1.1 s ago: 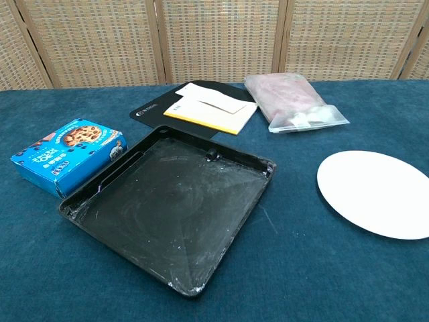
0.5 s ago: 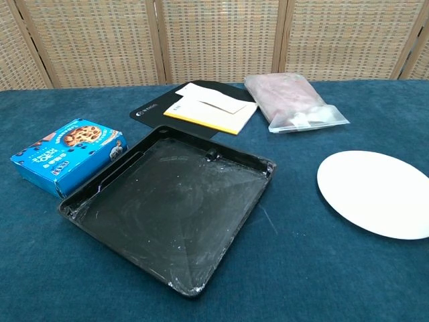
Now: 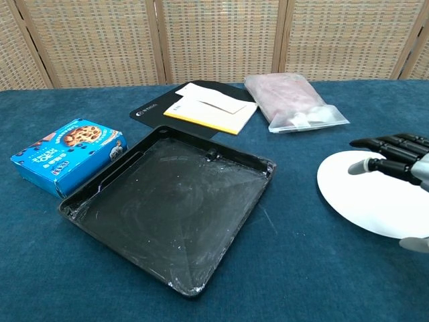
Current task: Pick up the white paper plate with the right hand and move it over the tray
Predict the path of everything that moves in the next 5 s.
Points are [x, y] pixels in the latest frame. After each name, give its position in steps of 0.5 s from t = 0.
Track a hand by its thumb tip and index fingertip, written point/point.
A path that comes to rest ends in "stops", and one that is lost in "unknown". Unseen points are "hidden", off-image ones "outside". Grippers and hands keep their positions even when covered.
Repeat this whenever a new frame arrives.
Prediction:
white paper plate: [383, 195] [383, 195] [377, 191] [377, 189] [386, 159] [365, 72] [274, 53] [178, 102] [138, 142] [145, 173] [165, 191]
five-fingered robot hand: [400, 243]/[349, 171] [385, 246]/[340, 187] [381, 240]/[345, 199] [385, 229]/[354, 200] [402, 164]/[384, 157] [397, 51]/[384, 52] [298, 23]/[285, 30] [185, 70]/[172, 78] [150, 120]/[128, 120] [189, 158]/[138, 131] [310, 165]/[236, 100]

